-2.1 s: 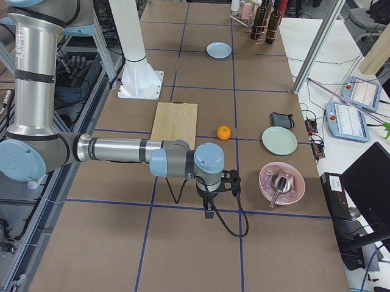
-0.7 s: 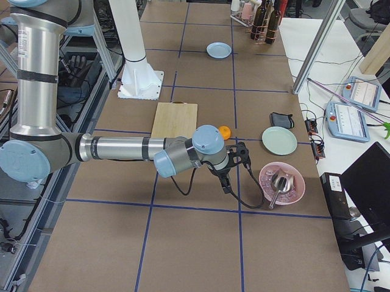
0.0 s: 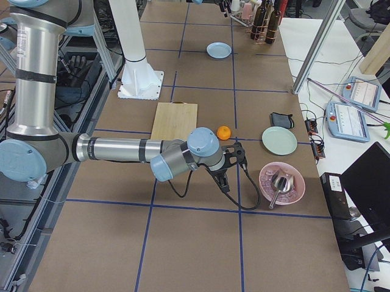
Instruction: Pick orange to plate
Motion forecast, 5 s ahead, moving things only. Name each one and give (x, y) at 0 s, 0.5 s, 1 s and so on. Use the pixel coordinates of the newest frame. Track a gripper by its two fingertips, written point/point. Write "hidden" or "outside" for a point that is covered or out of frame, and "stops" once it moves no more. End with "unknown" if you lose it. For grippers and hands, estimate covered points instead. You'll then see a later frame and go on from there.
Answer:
light blue plate: (219, 50) (219, 50) (219, 50) (219, 50) (219, 51) (230, 57) (227, 75) (223, 87) stops
left gripper: (226, 17)/(230, 13) (224, 27)/(227, 24) (221, 37)/(223, 34) (220, 45)/(220, 43) (221, 44)/(221, 42) (230, 49)/(230, 47) (225, 67)/(226, 65) (221, 79)/(222, 77) (219, 81)/(220, 79) outside outside
right gripper: (226, 192)/(225, 187) (225, 193)/(224, 187) (224, 194)/(223, 188) (223, 194)/(222, 189) (222, 194)/(222, 189) (222, 194)/(222, 189) (222, 194)/(222, 189) (222, 194)/(222, 189) (224, 191)/(223, 186) (229, 180)/(228, 175) (234, 170)/(233, 165)

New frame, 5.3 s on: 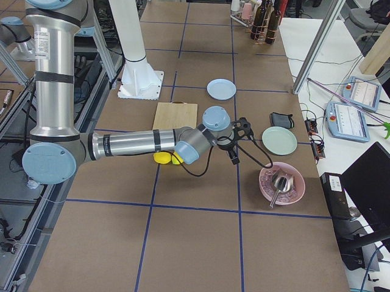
orange fruit: hidden (224, 133) (224, 133) (224, 133) (224, 133) (226, 120) (228, 108) (228, 100) (226, 94) (224, 88) (224, 87)
right gripper: (236, 164)/(235, 159) (240, 141)/(238, 135) (236, 138)/(234, 131) (231, 137)/(229, 131) (227, 137)/(224, 130) (228, 125)/(226, 118) (229, 112)/(228, 106) (228, 104)/(227, 98) (225, 98)/(225, 92) (222, 92)/(223, 85) (234, 89)/(233, 84)

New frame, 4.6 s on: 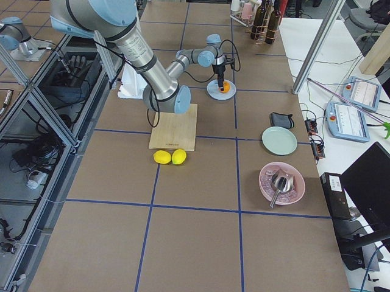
right gripper: (222, 91)/(222, 85) (236, 89)/(235, 83) (239, 121)/(237, 117) (242, 158)/(237, 157) (240, 188)/(235, 188) (227, 200)/(224, 197) (219, 209)/(216, 204) stops

